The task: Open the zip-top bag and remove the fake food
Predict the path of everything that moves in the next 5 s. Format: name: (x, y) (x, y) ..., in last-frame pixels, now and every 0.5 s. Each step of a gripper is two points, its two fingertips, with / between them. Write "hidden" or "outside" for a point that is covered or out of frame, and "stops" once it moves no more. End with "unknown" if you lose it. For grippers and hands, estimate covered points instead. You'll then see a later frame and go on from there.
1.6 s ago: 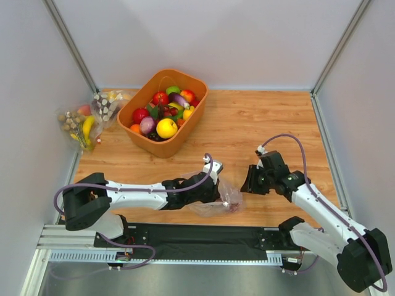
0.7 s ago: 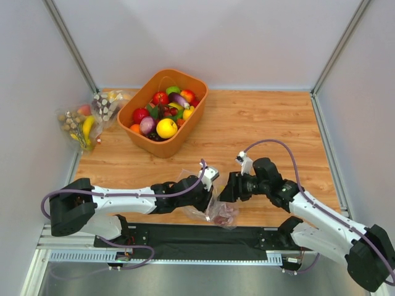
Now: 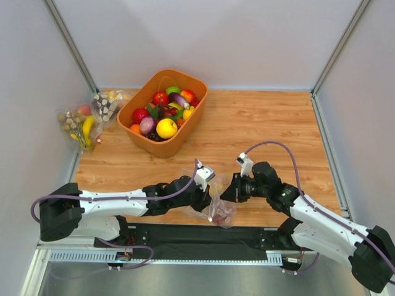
clear zip-top bag: (214, 202) (211, 206) (208, 209) (212, 209) (215, 208) (216, 208) (219, 208) (220, 206) (219, 207) (220, 209) (222, 211)
bunch of red grapes: (222, 212) (220, 215) (218, 219) (223, 219) (227, 218) (228, 218) (230, 218) (231, 218) (230, 219) (230, 220) (232, 222)
yellow lemon: (217, 189) hidden hidden (220, 195) (222, 194) (224, 194) (227, 193) (230, 192) (230, 194) (230, 195) hidden
robot's left gripper: (213, 201)/(213, 201) (207, 202)/(207, 202) (210, 208)/(210, 208) (206, 207)/(211, 215) (206, 209)/(213, 218) (211, 206)/(218, 215) (215, 208)/(221, 217) (215, 205)/(221, 212) (210, 197)/(217, 202) (217, 203)/(223, 208) (221, 207)/(227, 212)
robot's right gripper: (220, 196)/(220, 196) (229, 191)/(229, 191) (211, 203)/(220, 198) (214, 206)/(214, 205) (215, 203)/(215, 203) (216, 204)/(216, 204) (217, 204)/(217, 204) (218, 204)/(218, 204) stops

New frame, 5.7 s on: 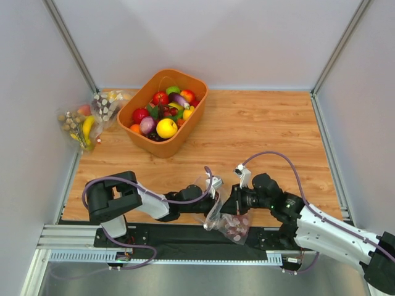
clear zip-top bag: (225, 215) (219, 211) (216, 208) (217, 206) (216, 206) (216, 206) (216, 206) (216, 205) (218, 203) (219, 205) (222, 210)
bunch of red grapes: (235, 226) (226, 218) (214, 207) (203, 190) (194, 166) (185, 143) (177, 120) (171, 104) stops
robot's left gripper: (230, 216)/(230, 216) (222, 212)/(222, 212) (204, 198)/(204, 198) (197, 189)/(197, 189) (174, 145)/(174, 145) (161, 79)/(161, 79) (147, 71)/(168, 71) (164, 98)/(184, 105) (186, 178)/(197, 188) (200, 185)/(210, 193) (208, 195)/(218, 203)
robot's right gripper: (219, 209)/(219, 209) (223, 207)/(223, 207) (225, 206)/(225, 206) (226, 207)/(226, 207) (226, 206)/(226, 206) (226, 206)/(226, 206) (225, 207)/(226, 207) (225, 205)/(225, 205) (226, 203)/(226, 203) (226, 202)/(226, 202) (228, 200)/(238, 198)

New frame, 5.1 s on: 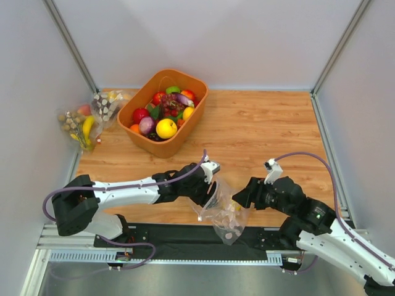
clear zip-top bag: (223, 210) (226, 214) (228, 216) (229, 216) (228, 215) (225, 214) (220, 213) (221, 215) (223, 216) (223, 214) (218, 210)
yellow lemon: (235, 205) (234, 205) (236, 205) (233, 206) (231, 206) (231, 205) (233, 203) (232, 205) (230, 206) (226, 204) (222, 201)
robot's left gripper: (208, 197)/(217, 204) (213, 202)/(222, 210) (219, 207)/(229, 216) (220, 205)/(234, 215) (220, 203)/(235, 213) (222, 205)/(232, 212) (222, 208)/(223, 209) (217, 211)/(220, 214) (214, 209)/(223, 217) (215, 207)/(226, 216) (212, 199)/(224, 209)
robot's right gripper: (233, 197)/(245, 196) (242, 204)/(251, 206) (244, 208)/(245, 208) (241, 209)/(241, 209) (234, 210)/(234, 210) (230, 216)/(230, 216) (232, 209)/(232, 209) (231, 202)/(243, 205) (229, 200)/(231, 200) (230, 199)/(230, 199) (228, 197)/(228, 197)

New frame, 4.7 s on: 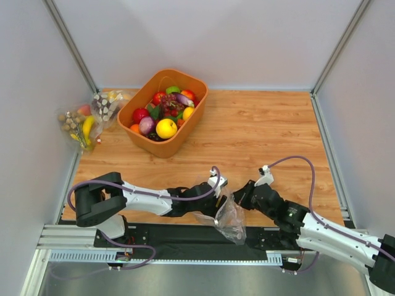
clear zip-top bag: (223, 213) (216, 209) (218, 212) (220, 213) (221, 213) (222, 215) (223, 217) (221, 217) (218, 218) (213, 220) (209, 221)
yellow lemon: (225, 203) (220, 201) (219, 202) (219, 203) (220, 204) (224, 203) (225, 202) (226, 201) (222, 202) (212, 202) (207, 201)
robot's left gripper: (215, 204)/(226, 214) (212, 198)/(223, 208) (210, 201)/(220, 210) (208, 210)/(209, 211) (207, 206)/(210, 211) (219, 201)/(228, 212) (218, 201)/(232, 215) (224, 200)/(235, 210) (217, 201)/(228, 212) (208, 201)/(218, 212) (204, 202)/(214, 213)
robot's right gripper: (230, 196)/(230, 196) (227, 198)/(227, 198) (234, 206)/(234, 206) (239, 210)/(239, 210) (241, 211)/(241, 211) (240, 211)/(240, 211) (239, 211)/(239, 211) (236, 210)/(236, 211) (238, 212)/(238, 212) (234, 208)/(238, 208) (215, 207)/(223, 206)

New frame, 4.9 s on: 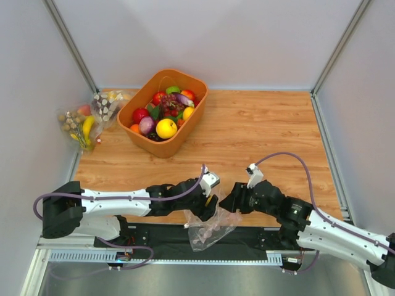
clear zip-top bag: (210, 221) (206, 221) (203, 222) (203, 224) (204, 226) (201, 226) (199, 227) (202, 232) (207, 234) (208, 215) (219, 181)
yellow lemon: (209, 202) (203, 201) (200, 201) (201, 203) (202, 205) (196, 203) (194, 203) (198, 207) (205, 208) (199, 174) (171, 124)
robot's left gripper: (206, 201)/(216, 213) (199, 200)/(210, 211) (194, 200)/(204, 210) (195, 203)/(206, 213) (195, 201)/(208, 211) (193, 198)/(207, 206) (192, 197)/(203, 205) (192, 201)/(202, 209) (205, 204)/(211, 214) (198, 166)/(208, 177) (155, 113)/(171, 114)
robot's right gripper: (219, 204)/(229, 204) (215, 207)/(215, 207) (220, 213)/(220, 213) (221, 216)/(221, 216) (222, 217)/(222, 217) (219, 219)/(219, 219) (217, 219)/(217, 219) (218, 218)/(218, 218) (220, 211)/(220, 211) (224, 200)/(224, 200) (245, 174)/(245, 174)

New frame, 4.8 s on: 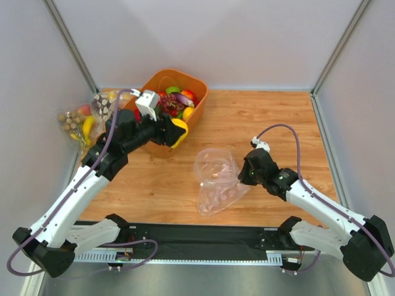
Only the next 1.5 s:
yellow lemon: (177, 132) (158, 107) (161, 106) (164, 109)
robot's left gripper: (171, 125)/(185, 130) (147, 96)/(164, 95) (147, 95)/(168, 94) (139, 114)/(160, 114)
robot's right gripper: (239, 176)/(239, 176) (242, 175)/(251, 176) (240, 178)/(258, 179) (243, 176)/(262, 178)

